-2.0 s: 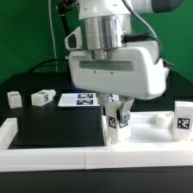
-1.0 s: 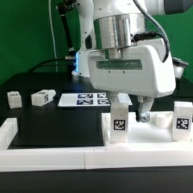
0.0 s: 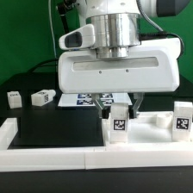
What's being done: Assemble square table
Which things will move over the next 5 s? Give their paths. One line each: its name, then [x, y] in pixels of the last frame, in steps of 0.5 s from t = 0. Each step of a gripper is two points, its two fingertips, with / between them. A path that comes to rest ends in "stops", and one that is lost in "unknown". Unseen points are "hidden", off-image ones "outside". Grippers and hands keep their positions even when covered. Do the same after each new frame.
gripper: [104, 118]/[134, 118] [110, 117]/[124, 119] [110, 116]/[112, 120] [112, 116]/[113, 120] [112, 110]/[140, 115] [100, 118]/[138, 118] [103, 119]/[128, 118] [108, 118]/[124, 119] [112, 118]/[123, 121] [117, 117]/[121, 122] [122, 117]/[118, 122]

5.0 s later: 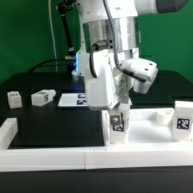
white square tabletop: [149, 132] [149, 133] [149, 134] [149, 134] [149, 134] [149, 134] [149, 134] [148, 133] [148, 133] [145, 131] [126, 125]
white table leg: [119, 124] [119, 124] [119, 124] [119, 124] [119, 124] [119, 124] [119, 124] [119, 123] [119, 122] [117, 121] [108, 114]
white table leg: [183, 122] [183, 122] [183, 122] [182, 122] [182, 122] [182, 122] [182, 122] [182, 121] [182, 120] [179, 118] [163, 109]
gripper: [122, 117]/[118, 122] [126, 114]/[118, 125] [141, 90]/[136, 99] [142, 91]/[138, 100] [141, 91]/[146, 103] [141, 95]/[146, 105] [134, 111]/[139, 122] [136, 115]/[141, 125] [137, 119]/[138, 121] [137, 120]/[138, 120] [113, 115]/[114, 115]

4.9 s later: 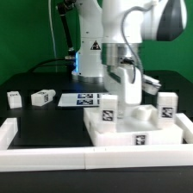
white square tabletop: [130, 125] [111, 124] [117, 123] [124, 123] [123, 121] [111, 121] [98, 121] [112, 126] [138, 127] [146, 130] [146, 133]
white table leg: [108, 114] [107, 112] [137, 116] [154, 110] [159, 104] [145, 100] [129, 97] [136, 100] [154, 102] [162, 103] [161, 104]
white table leg: [167, 111] [148, 104] [152, 100] [144, 96] [127, 93] hidden hidden [86, 100] [105, 103] [109, 104] [110, 105]
gripper: [121, 115]/[122, 116] [87, 115]/[88, 116] [87, 120]/[89, 120] [84, 122]/[86, 122] [90, 127]/[92, 127] [83, 131]/[85, 131] [97, 136]/[97, 135] [110, 142]/[110, 141] [138, 139]/[138, 138] [146, 144]/[145, 144] [146, 145]/[145, 143]

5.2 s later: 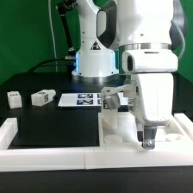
gripper: [148, 146]/[144, 142] [149, 150]/[142, 142] [146, 139]/[140, 133] [128, 98]/[128, 97] [99, 94]/[112, 92] [54, 74]/[82, 74] [33, 78]/[66, 77] [30, 85]/[60, 85] [25, 85]/[47, 86] [25, 87]/[44, 89] [37, 85]/[55, 85]

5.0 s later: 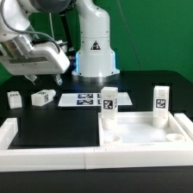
white table leg: [43, 97] [43, 97] [43, 97] [43, 97] [43, 96] [43, 95] [43, 93] [44, 82] [44, 69] [64, 53] [97, 54]
gripper: [37, 85]/[55, 85] [34, 87]/[51, 85] [33, 88]/[50, 86] [34, 95]/[50, 95] [36, 95]/[51, 95] [40, 95]/[47, 95] [40, 95]/[47, 95] [40, 75]/[48, 73] [38, 70]/[48, 68] [43, 54]/[54, 51] [85, 34]/[99, 34]

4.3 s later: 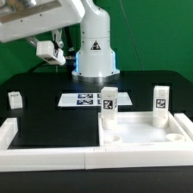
white table leg: [50, 53] [83, 54] [117, 54] [150, 55] [175, 69] [175, 79] [174, 92] [174, 104] [176, 113] [176, 117] [173, 119]
gripper: [45, 51]/[56, 49] [56, 48]/[69, 46] [100, 34]/[115, 31] [145, 50]/[161, 49] [168, 63]/[185, 62] [169, 82]/[186, 81] [167, 85]/[184, 84] [166, 103]/[182, 103] [171, 106]/[187, 105] [171, 110]/[187, 110] [161, 109]/outside

